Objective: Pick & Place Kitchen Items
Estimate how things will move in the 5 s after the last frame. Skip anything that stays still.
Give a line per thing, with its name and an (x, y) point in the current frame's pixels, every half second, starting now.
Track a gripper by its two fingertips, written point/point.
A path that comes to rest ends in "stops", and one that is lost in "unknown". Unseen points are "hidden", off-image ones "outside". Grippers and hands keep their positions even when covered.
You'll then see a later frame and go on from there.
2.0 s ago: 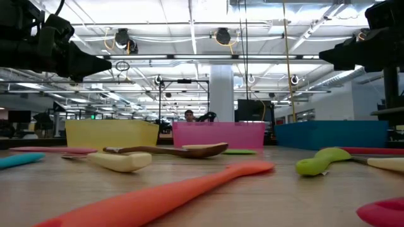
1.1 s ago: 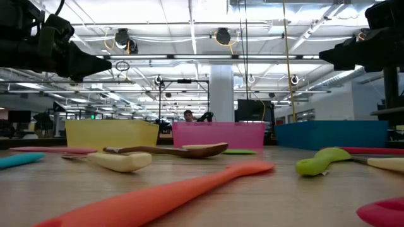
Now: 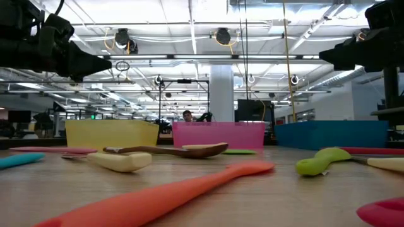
robot's left gripper: (112, 65)/(111, 64) (112, 57)/(112, 56) (112, 56)/(111, 53) (111, 53)/(110, 51) (107, 52)/(105, 50) (114, 73)/(109, 66) (116, 62)/(111, 55) (144, 50)/(138, 43) (166, 87)/(162, 83) (169, 128)/(164, 128) (161, 141)/(155, 142)
robot's right gripper: (330, 65)/(323, 66) (330, 65)/(323, 66) (330, 65)/(323, 66) (330, 65)/(323, 65) (330, 65)/(323, 65) (329, 54)/(322, 57) (321, 25)/(316, 30) (308, 21)/(304, 26) (287, 24)/(283, 30) (270, 31)/(267, 38) (247, 66)/(247, 73)

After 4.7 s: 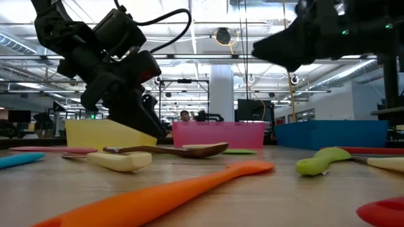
dark brown wooden spoon: (167, 151) (167, 151) (165, 151) (162, 124) (153, 87) (136, 90) (128, 105) hidden hidden hidden hidden
robot's left gripper: (167, 135)/(161, 135) (161, 141)/(155, 143) (156, 156)/(151, 158) (161, 138)/(159, 138) (154, 81)/(154, 81) (136, 94)/(138, 94) (123, 110)/(125, 110) (117, 136)/(119, 136) (121, 136)/(126, 138) (128, 110)/(134, 109) (125, 95)/(131, 90)
robot's right gripper: (254, 47)/(253, 54) (247, 65)/(247, 72) stops

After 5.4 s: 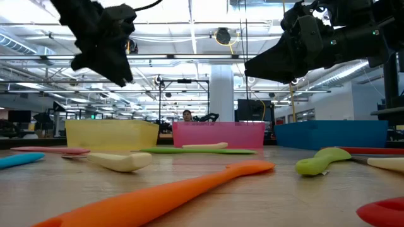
light wooden spoon: hidden hidden hidden hidden hidden hidden (5, 152) (29, 109) (71, 99) (113, 88) (132, 99)
robot's left gripper: (124, 86)/(130, 81) (55, 80)/(65, 73) outside outside outside outside outside outside (60, 87)/(61, 87) (114, 91)/(114, 91) (132, 100)/(133, 100)
robot's right gripper: (247, 65)/(247, 72) (247, 65)/(247, 72) (247, 65)/(247, 72) (246, 64)/(247, 70) (245, 55)/(244, 59) stops

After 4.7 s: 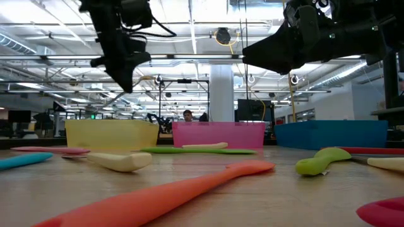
light wooden spoon: (129, 89) (134, 107) hidden hidden hidden hidden hidden hidden hidden hidden hidden
lime green spoon: (323, 160) (323, 160) (323, 160) (323, 160) (323, 160) (323, 160) (323, 160) (320, 160) (309, 149) (284, 88) (268, 32)
robot's left gripper: (130, 92)/(130, 92) (129, 112)/(130, 112) (120, 131)/(121, 132) (119, 132)/(121, 133) (120, 131)/(123, 133) (131, 102)/(135, 103) (138, 86)/(141, 86) (140, 85)/(144, 85) (141, 85)/(144, 85) (157, 76)/(159, 76) (172, 64)/(172, 63)
robot's right gripper: (244, 53)/(245, 60) (244, 54)/(245, 61) (244, 54)/(245, 62) (248, 68)/(248, 75) (260, 75)/(254, 83) (288, 60)/(267, 74) (327, 131)/(294, 137) (329, 170)/(304, 168) (313, 164)/(306, 164) (263, 72)/(258, 74) outside

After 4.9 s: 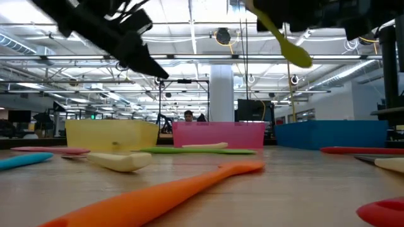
lime green spoon: (276, 32) (237, 32) (220, 33) (219, 31) (220, 28) (220, 27) (220, 27) (220, 28) (219, 29) (214, 31) (189, 38)
robot's left gripper: (169, 76)/(169, 75) (181, 53)/(180, 50) (208, 49)/(209, 47) (208, 26)/(209, 22) (208, 18)/(208, 14) (209, 21)/(209, 18) (215, 19)/(216, 13) (214, 14)/(215, 11) (215, 17)/(215, 15) (214, 20)/(215, 18) (195, 39)/(197, 38)
robot's right gripper: (252, 5)/(248, 6) (217, 3)/(216, 5) (196, 6)/(196, 8) (198, 1)/(198, 3) outside outside outside outside outside outside outside

